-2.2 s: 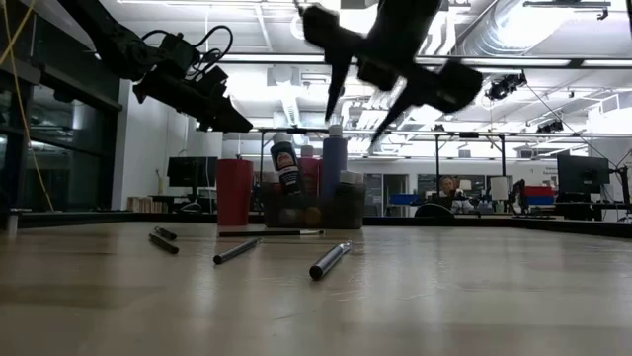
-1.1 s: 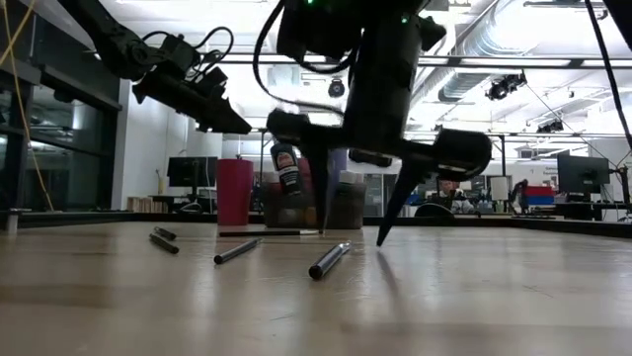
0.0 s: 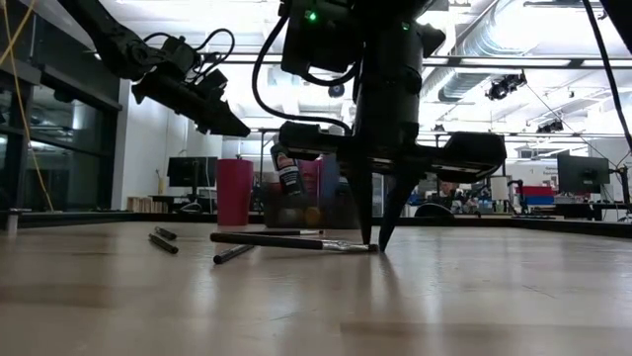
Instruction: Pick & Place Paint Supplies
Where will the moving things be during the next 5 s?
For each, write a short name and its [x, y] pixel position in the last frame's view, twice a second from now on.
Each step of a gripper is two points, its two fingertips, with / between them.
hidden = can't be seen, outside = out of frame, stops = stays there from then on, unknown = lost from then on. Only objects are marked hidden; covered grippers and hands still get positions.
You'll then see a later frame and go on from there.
thick black paintbrush: [293, 242] [384, 261] [400, 266] [393, 266] [391, 266] [390, 266] [415, 254] [346, 208] [323, 126] [301, 96] [294, 92]
robot's left gripper: [247, 135]/[250, 132] [247, 135]/[250, 132] [249, 133]/[251, 130] [248, 135]/[250, 131] [248, 135]/[250, 131] [247, 137]/[249, 133] [246, 137]/[249, 134] [250, 130]/[250, 124] [267, 102]/[262, 90] [287, 72]/[281, 56] [295, 69]/[290, 53]
robot's right gripper: [370, 258]/[379, 260] [377, 242]/[377, 242] [374, 200]/[374, 200] [350, 192]/[393, 203] [357, 235]/[403, 243] [380, 267]/[402, 270] [377, 264]/[378, 264] [349, 170]/[349, 170] [326, 86]/[326, 86] [301, 54]/[301, 54] [295, 49]/[295, 49]

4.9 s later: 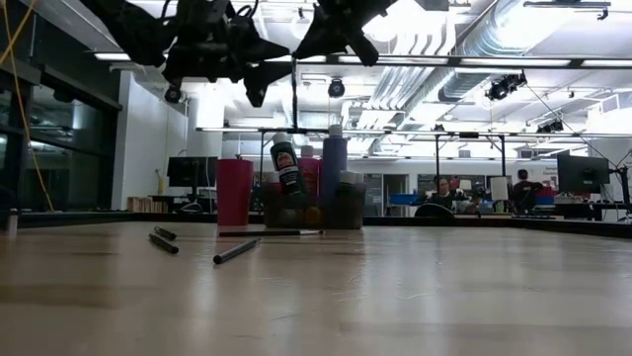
thick black paintbrush: [294, 92] [291, 91] [298, 88] [272, 115] [246, 142] hidden hidden hidden hidden hidden hidden
robot's left gripper: [293, 68]/[288, 52] [296, 69]/[293, 55] [295, 59]/[295, 58] [281, 77]/[281, 77] [247, 110]/[247, 110] [240, 123]/[242, 121] [239, 113]/[242, 105] [230, 112]/[233, 104] [246, 111]/[249, 104] [253, 109]/[257, 102] [281, 110]/[285, 103]
robot's right gripper: [297, 52]/[297, 52] [293, 48]/[293, 48] [293, 47]/[293, 47] [310, 23]/[319, 36] [316, 23]/[329, 41] [326, 43]/[342, 60] [342, 61]/[360, 77] [404, 54]/[418, 74] [453, 2]/[445, 42] [493, 24]/[478, 61] [504, 50]/[491, 82]

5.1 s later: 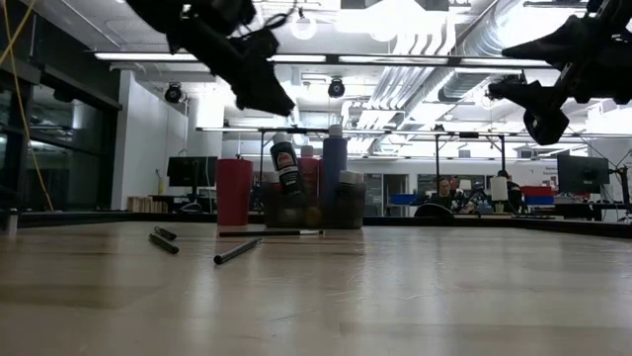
thin black paintbrush: [272, 233] [272, 233] [272, 233] [272, 233] [272, 233] [272, 233] [271, 232] [281, 188] [270, 121] [259, 103] [251, 125]
robot's left gripper: [289, 113]/[292, 106] [303, 143]/[307, 140] [307, 173]/[316, 171] [309, 203]/[319, 202] [314, 216]/[322, 217] [315, 234]/[320, 236] [313, 246]/[313, 247] [325, 188]/[325, 188] [305, 103]/[305, 103] [283, 75]/[283, 75] [265, 93]/[265, 93]

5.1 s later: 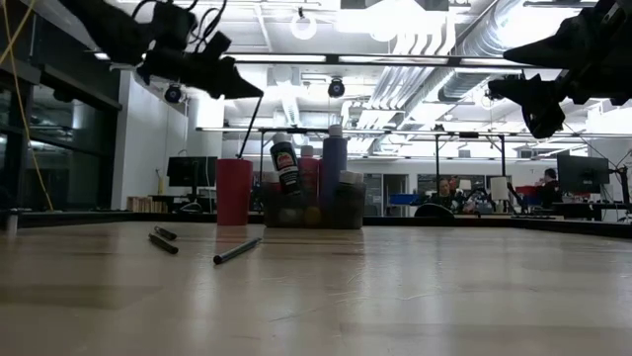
thin black paintbrush: [250, 128] [238, 138] [240, 139] hidden hidden hidden hidden hidden hidden hidden hidden
black paintbrush with wide ferrule: [165, 233] [165, 233] [165, 233] [165, 233] [165, 233] [165, 233] [165, 233] [165, 233] [165, 233] [154, 232] [145, 226]
black paintbrush with fine tip: [163, 243] [163, 243] [163, 243] [163, 243] [163, 243] [163, 243] [163, 243] [163, 243] [163, 243] [131, 245] [102, 245]
robot's left gripper: [264, 94]/[264, 94] [248, 105]/[248, 105] [247, 105]/[249, 104] [241, 103]/[242, 97] [167, 157]/[153, 152] [165, 193]/[166, 186] [164, 195]/[180, 192] [147, 208]/[171, 206] [149, 227]/[174, 224] [138, 236]/[153, 235] [145, 235]/[145, 235]

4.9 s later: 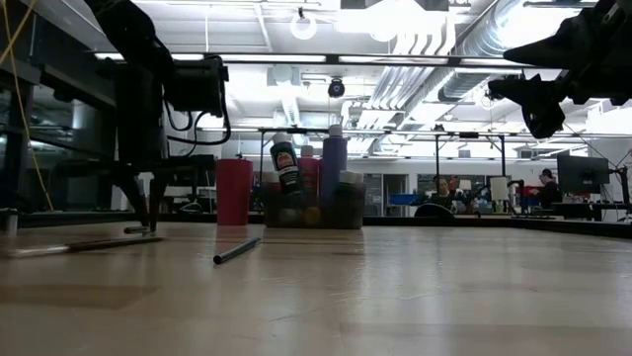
black paintbrush with wide ferrule: [139, 229] [161, 216] [210, 136] [244, 106] [247, 131] [240, 146] [243, 145] [241, 148] [242, 150] hidden hidden
black paintbrush with fine tip: [87, 246] [144, 242] [159, 238] [158, 235] stops
robot's left gripper: [143, 235]/[144, 235] [177, 214]/[177, 214] [236, 117]/[236, 117] [260, 79]/[260, 79] [261, 105]/[261, 105] [250, 121]/[252, 120] [247, 115]/[253, 111] [234, 124]/[240, 123] [224, 127]/[241, 120] [212, 147]/[234, 130] [220, 149]/[241, 128]

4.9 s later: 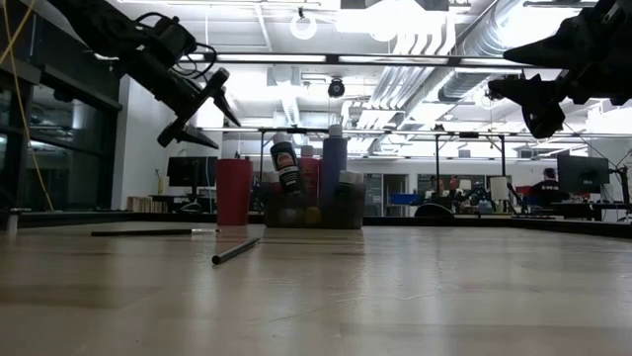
black paintbrush with fine tip: [155, 232] [155, 232] [155, 232] [155, 232] [155, 232] [155, 232] [155, 232] [157, 228] [164, 209] [185, 179] [244, 124]
robot's left gripper: [219, 148]/[240, 127] [243, 133]/[251, 111] [210, 165]/[211, 158] [203, 195]/[204, 191] [216, 213]/[219, 213] [205, 234]/[208, 238] [206, 240]/[207, 243] [203, 241]/[203, 242] [203, 232]/[203, 232] [234, 174]/[234, 174] [273, 89]/[273, 89]

